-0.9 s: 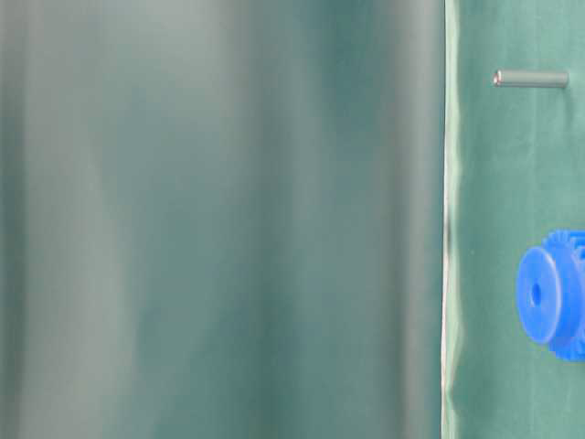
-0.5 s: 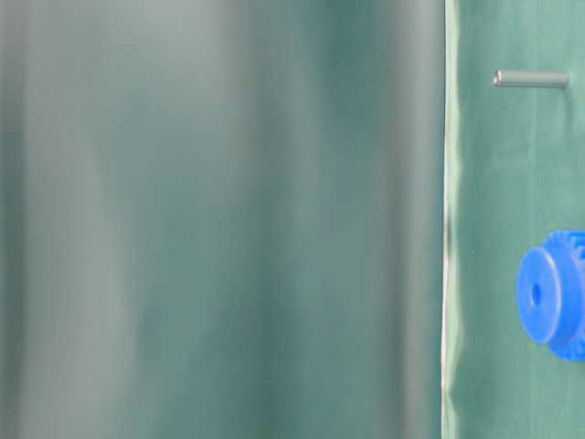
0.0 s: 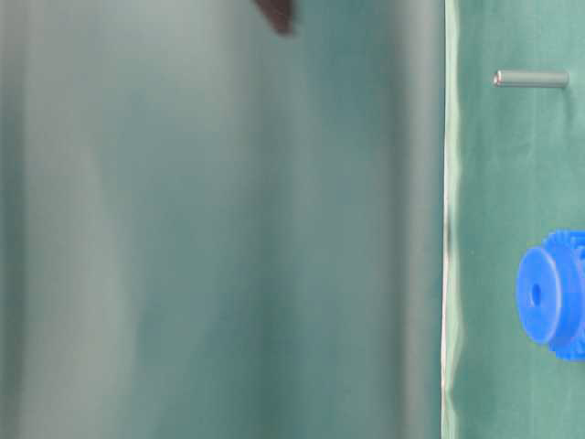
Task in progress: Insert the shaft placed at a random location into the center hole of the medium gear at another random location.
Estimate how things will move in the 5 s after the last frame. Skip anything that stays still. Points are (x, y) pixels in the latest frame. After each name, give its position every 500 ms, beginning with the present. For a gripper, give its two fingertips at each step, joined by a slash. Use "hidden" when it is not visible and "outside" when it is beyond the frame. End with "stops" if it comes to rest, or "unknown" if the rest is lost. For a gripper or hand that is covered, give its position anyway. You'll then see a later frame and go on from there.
silver metal shaft: (531, 79) (531, 79) (531, 79) (532, 80) (475, 80) (429, 93) (431, 192) (434, 275) (464, 290) (495, 293) (456, 296)
black robot gripper: (287, 33)/(282, 26) (457, 70)/(433, 67) (505, 87)/(485, 85) (504, 91)/(492, 89) (445, 91)/(438, 89) (398, 105)/(394, 101) (397, 204)/(394, 199) (398, 288)/(396, 281) (428, 305)/(425, 297) (462, 311)/(457, 303) (419, 311)/(416, 304)

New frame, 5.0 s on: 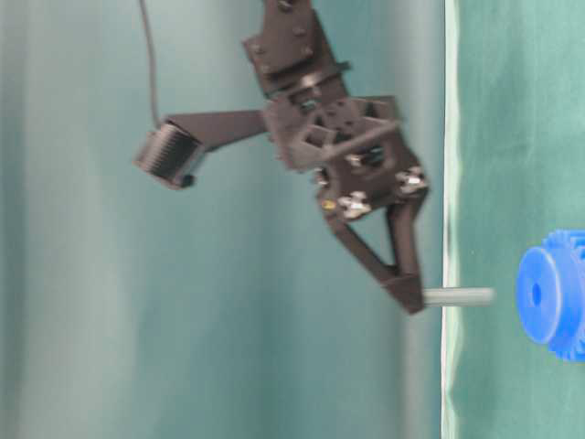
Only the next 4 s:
silver metal shaft: (453, 296) (459, 297) (497, 295) (536, 294) (558, 293) stops
black robot gripper: (417, 311)/(413, 304) (423, 312)/(420, 305) (465, 309)/(461, 302) (506, 307)/(502, 300) (531, 305)/(526, 298) (537, 315)/(518, 289) (423, 319)/(408, 293) (412, 274)/(399, 252) (417, 170)/(399, 166)

